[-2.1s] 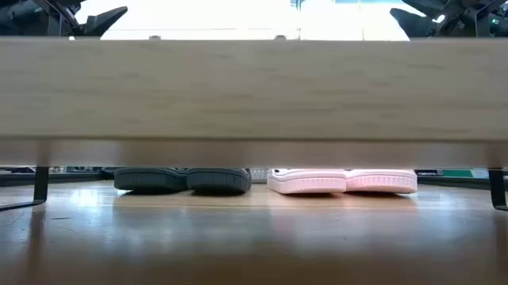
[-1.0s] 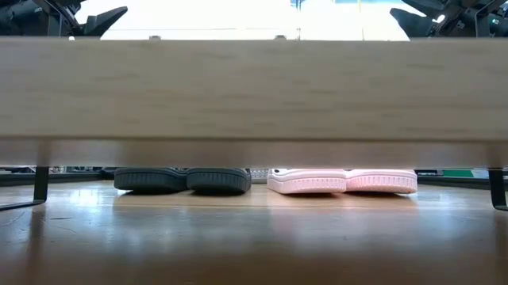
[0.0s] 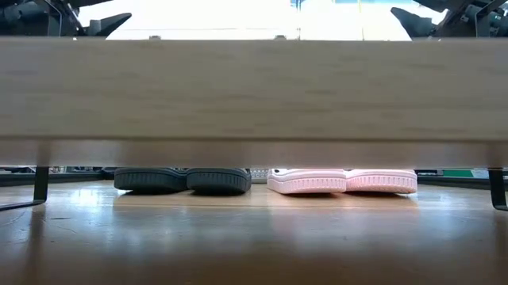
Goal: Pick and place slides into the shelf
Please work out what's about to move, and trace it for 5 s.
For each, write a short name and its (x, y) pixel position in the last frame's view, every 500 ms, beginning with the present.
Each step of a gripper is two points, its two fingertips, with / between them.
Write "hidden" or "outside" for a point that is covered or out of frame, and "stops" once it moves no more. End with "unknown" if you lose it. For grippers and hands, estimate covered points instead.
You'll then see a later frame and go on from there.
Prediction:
left gripper: (132, 14)/(118, 0) (128, 12)/(99, 1) (125, 10)/(81, 2) (148, 37)/(115, 23) (159, 57)/(136, 52) (157, 87)/(130, 84) (164, 113)/(135, 112) (166, 131)/(138, 129) (167, 146)/(140, 145) (167, 151)/(142, 150) (167, 156)/(144, 155)
right gripper: (391, 9)/(406, 0) (354, 13)/(360, 4) (317, 17)/(314, 8) (305, 46)/(306, 36) (306, 54)/(308, 43) (306, 54)/(308, 43) (306, 54)/(307, 43) (300, 53)/(302, 42) (294, 52)/(296, 41) stops

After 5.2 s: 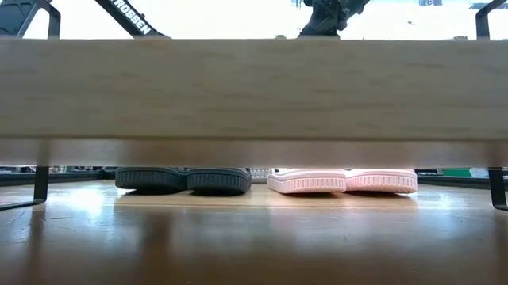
left gripper: (167, 158)/(145, 157) (169, 159)/(149, 157) (170, 160)/(152, 158) (171, 161)/(154, 159) (171, 160)/(156, 158) (171, 160)/(158, 158) stops
right gripper: (294, 52)/(296, 41) (293, 51)/(296, 40) (292, 50)/(295, 39) (292, 48)/(295, 37) (291, 48)/(295, 36) (290, 45)/(293, 32) stops

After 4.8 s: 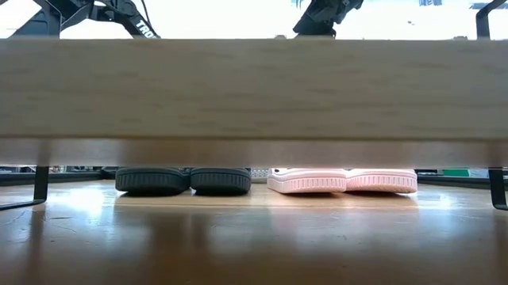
black slide sandal: (154, 174) (154, 175) (157, 172) (169, 158) hidden hidden (147, 6) hidden (117, 0) (108, 0) (95, 2)
left gripper: (167, 162)/(160, 161) (167, 162)/(159, 160) (167, 157)/(160, 155) (174, 139)/(167, 138) (171, 102)/(164, 101) (160, 47)/(152, 45) (152, 3)/(144, 2) outside outside (124, 1)/(111, 0) (115, 4)/(102, 3)
right gripper: (290, 44)/(293, 31) (290, 44)/(293, 31) (290, 44)/(293, 31) (290, 44)/(293, 31) (290, 44)/(293, 31) (290, 44)/(293, 31) (288, 41)/(290, 27) (286, 36)/(286, 22) (286, 36)/(286, 23) stops

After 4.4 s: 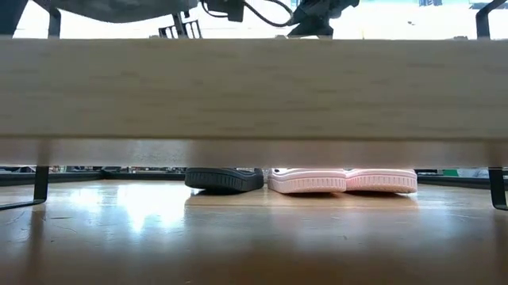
black slide sandal: (111, 0) (97, 2) (84, 3) (72, 9) (63, 22) (51, 39) (43, 52) (41, 60) (40, 67) (40, 64) (40, 60)
left gripper: (125, 0)/(113, 0) (117, 4)/(104, 2) (108, 7)/(94, 5) (101, 14)/(86, 11) (94, 27)/(79, 24) (86, 43)/(71, 40) (81, 55)/(66, 52) (80, 61)/(66, 58) (79, 68)/(65, 65) (77, 63)/(62, 59) (75, 57)/(60, 52)

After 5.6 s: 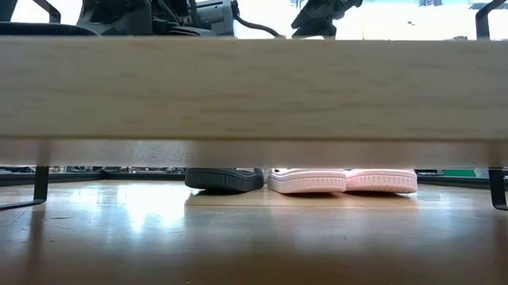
left gripper: (87, 57)/(57, 49) (101, 64)/(66, 57) (116, 70)/(78, 65) (144, 74)/(106, 70) (171, 78)/(136, 75) (181, 74)/(147, 71) (187, 69)/(154, 66) (194, 70)/(163, 67) (209, 97)/(181, 95) (221, 124)/(195, 122) (225, 133)/(200, 131)
right gripper: (291, 37)/(291, 26) (291, 37)/(291, 26) (291, 36)/(291, 25) (291, 36)/(291, 25) (289, 33)/(289, 21) (291, 35)/(291, 25) (294, 38)/(293, 28) (294, 36)/(293, 26) (296, 36)/(295, 25) (298, 36)/(297, 26) (302, 39)/(301, 30)

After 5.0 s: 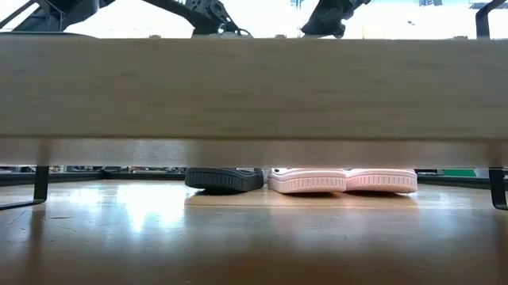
left gripper: (225, 133)/(200, 131) (225, 150)/(202, 149) (225, 139)/(201, 137) (223, 125)/(200, 124) (219, 148)/(200, 146) (214, 153)/(202, 151) (213, 155)/(204, 153) (216, 155)/(207, 154) (219, 156)/(211, 154) stops

